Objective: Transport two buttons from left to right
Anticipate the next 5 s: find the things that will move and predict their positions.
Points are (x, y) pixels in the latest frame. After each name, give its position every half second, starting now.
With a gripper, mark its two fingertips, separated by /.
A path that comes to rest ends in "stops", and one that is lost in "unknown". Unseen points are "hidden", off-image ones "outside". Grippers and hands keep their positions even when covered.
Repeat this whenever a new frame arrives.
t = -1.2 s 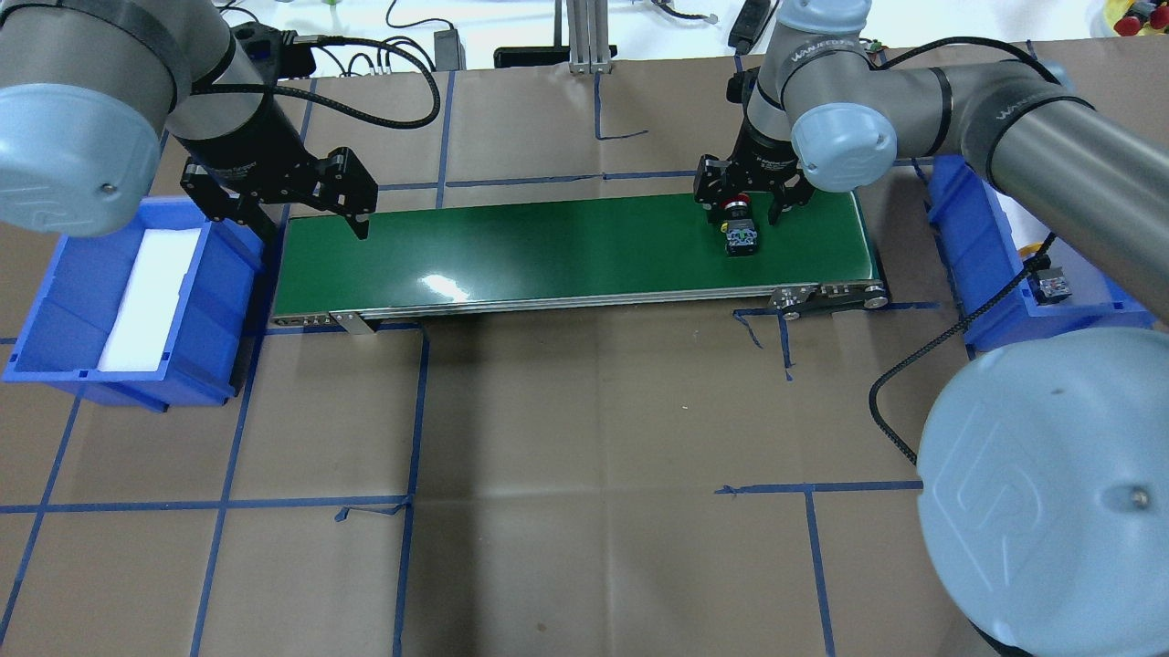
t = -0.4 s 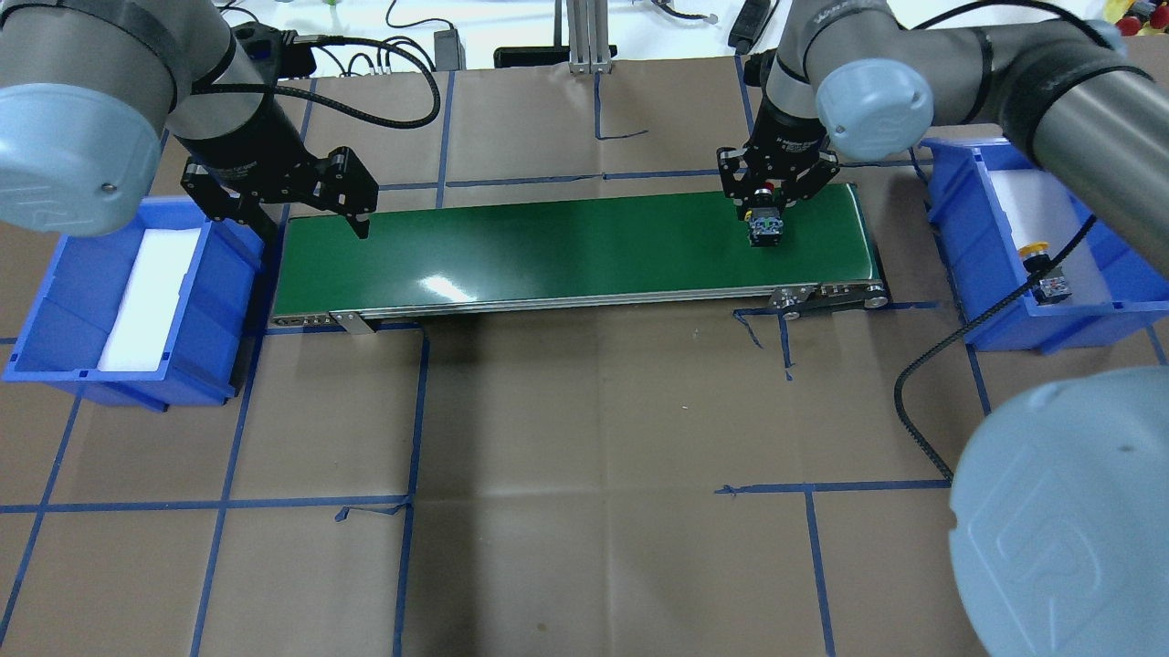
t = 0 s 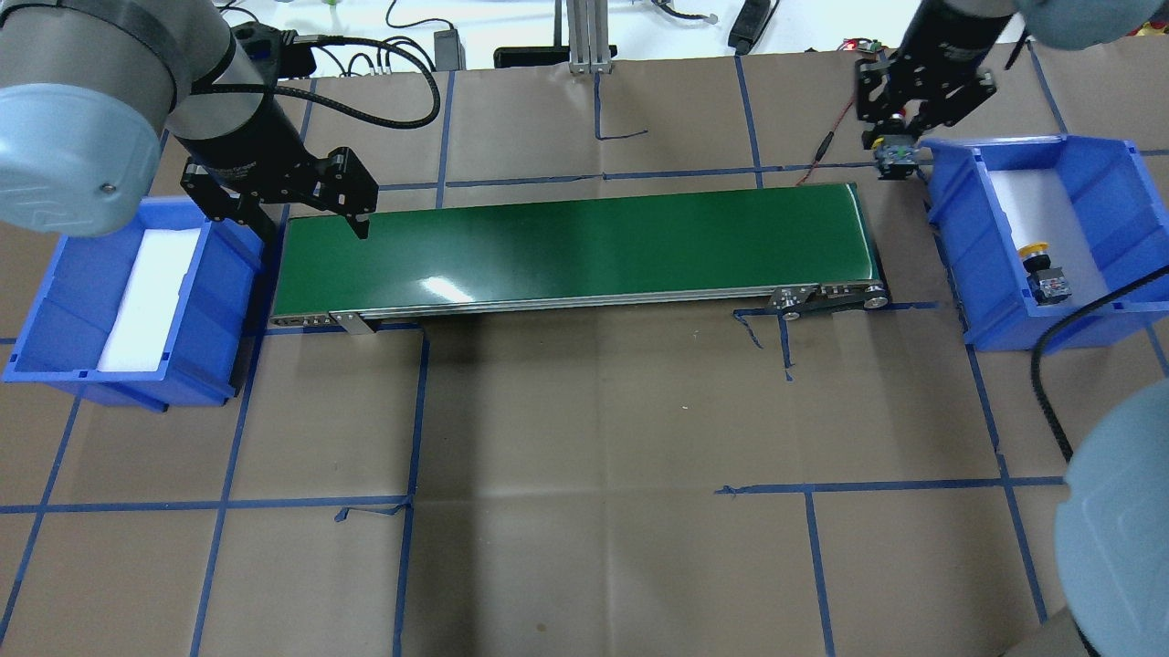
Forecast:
red-capped push button: (895, 155) (1066, 127) (1077, 151) (1040, 181) (1027, 197) (1022, 198) stops
robot's right gripper: (874, 142)/(908, 145) (1056, 113)/(1091, 112) (1046, 142)/(1076, 140) (1012, 178)/(1039, 177) (1002, 194)/(1029, 193) (994, 186)/(1050, 183) (1027, 130)/(1097, 125) (1000, 76)/(1086, 74) (836, 121)/(932, 123) (789, 194)/(885, 193) (792, 226)/(889, 225)

